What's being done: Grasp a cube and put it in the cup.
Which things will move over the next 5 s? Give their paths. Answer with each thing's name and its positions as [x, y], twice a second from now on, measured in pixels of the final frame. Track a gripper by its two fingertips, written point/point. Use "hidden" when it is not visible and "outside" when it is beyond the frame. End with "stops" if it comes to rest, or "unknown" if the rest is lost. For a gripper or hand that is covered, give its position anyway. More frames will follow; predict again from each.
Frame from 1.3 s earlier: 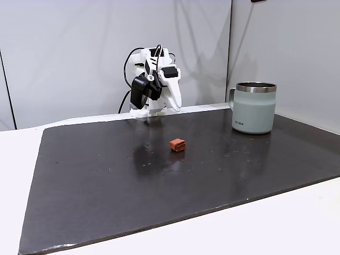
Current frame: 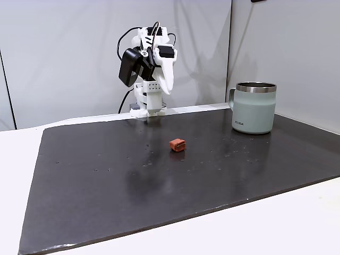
small orange cube: [177, 145] [177, 145] [177, 145] [177, 145] [177, 145] [177, 145] [175, 144] [174, 125] [179, 84] [214, 66] [247, 65]
white robot gripper: [167, 94]/[169, 94] [173, 107]/[175, 107] [176, 122]/[178, 122] [174, 129]/[183, 130] [172, 135]/[186, 139] [171, 144]/[184, 151] [170, 144]/[180, 150] [171, 126]/[178, 130] [176, 85]/[184, 86] [209, 67]/[220, 67] [242, 66]/[256, 65]

